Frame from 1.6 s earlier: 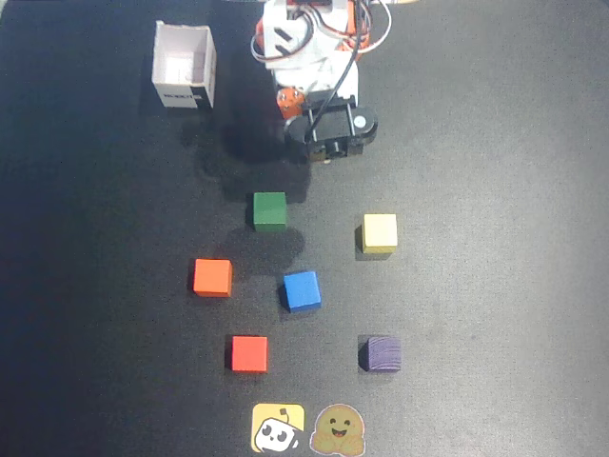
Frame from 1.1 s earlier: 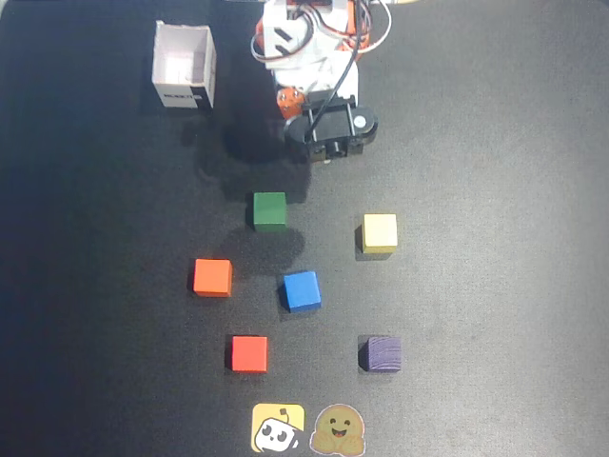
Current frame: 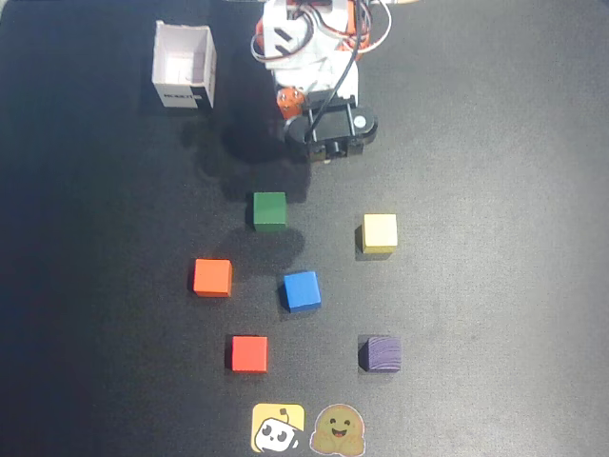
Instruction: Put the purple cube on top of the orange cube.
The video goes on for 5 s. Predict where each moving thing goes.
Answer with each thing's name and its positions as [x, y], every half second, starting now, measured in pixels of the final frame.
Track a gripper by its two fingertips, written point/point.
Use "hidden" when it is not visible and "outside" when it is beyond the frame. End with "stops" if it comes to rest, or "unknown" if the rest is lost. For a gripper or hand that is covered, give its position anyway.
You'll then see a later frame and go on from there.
gripper: [319, 159]/[319, 159] [319, 159]/[319, 159] [319, 159]/[319, 159] [319, 159]/[319, 159] [319, 159]/[319, 159] [319, 159]/[319, 159] [318, 163]/[303, 163] [335, 189]/[315, 189] [362, 275]/[335, 275] [393, 318]/[362, 318] [408, 335]/[377, 334]

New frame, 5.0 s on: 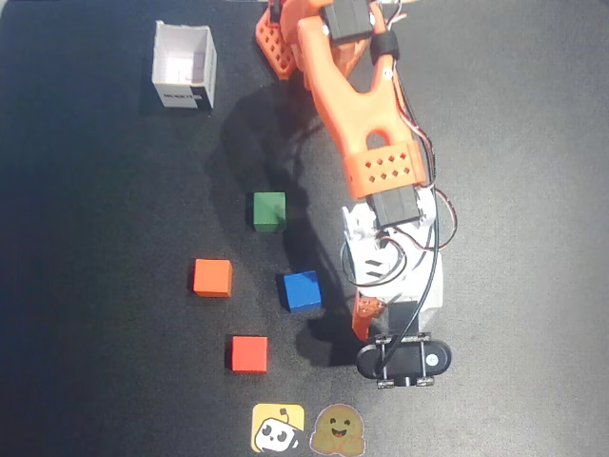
purple cube: hidden hidden hidden hidden [355, 326] [304, 288] [240, 250] [209, 233] [196, 248] [198, 252] [201, 256]
gripper: [408, 335]/[377, 334] [409, 349]/[378, 348] [409, 357]/[380, 356] [404, 359]/[385, 358] [387, 353]/[368, 351] [321, 300]/[302, 294] [255, 250]/[235, 244] [229, 229]/[210, 222] [215, 253]/[197, 244] [212, 260]/[194, 251] [213, 263]/[195, 255]

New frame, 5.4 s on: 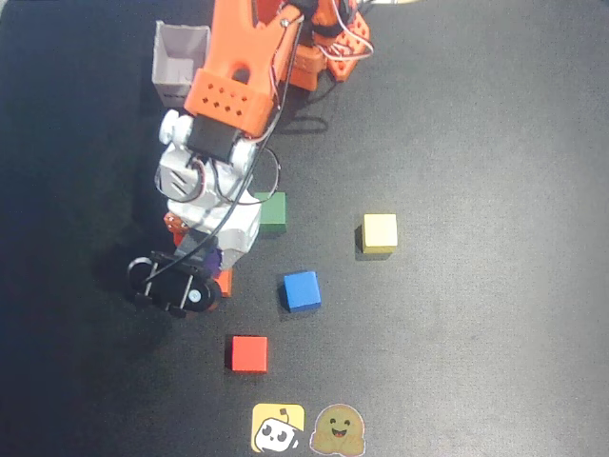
gripper: [220, 267]/[202, 259] [219, 272]/[201, 264] [218, 275]/[200, 267] [218, 281]/[200, 273] [220, 277]/[202, 269] [224, 273]/[203, 263] [227, 275]/[199, 262] [220, 276]/[190, 262] [253, 242]/[251, 241] [294, 201]/[293, 201] [311, 180]/[311, 180]

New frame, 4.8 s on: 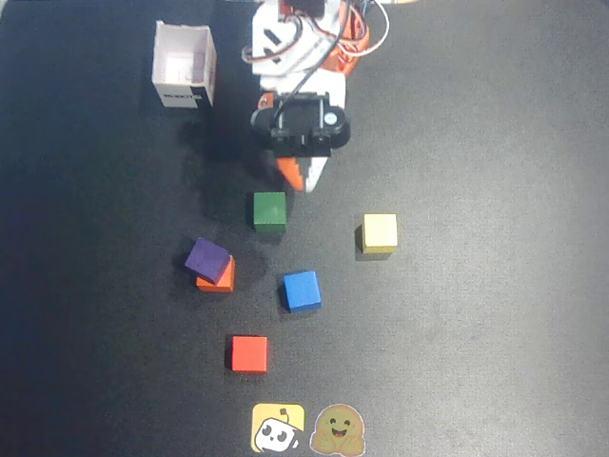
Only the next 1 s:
gripper: [302, 190]/[302, 190] [313, 161]/[312, 161] [313, 159]/[312, 159]

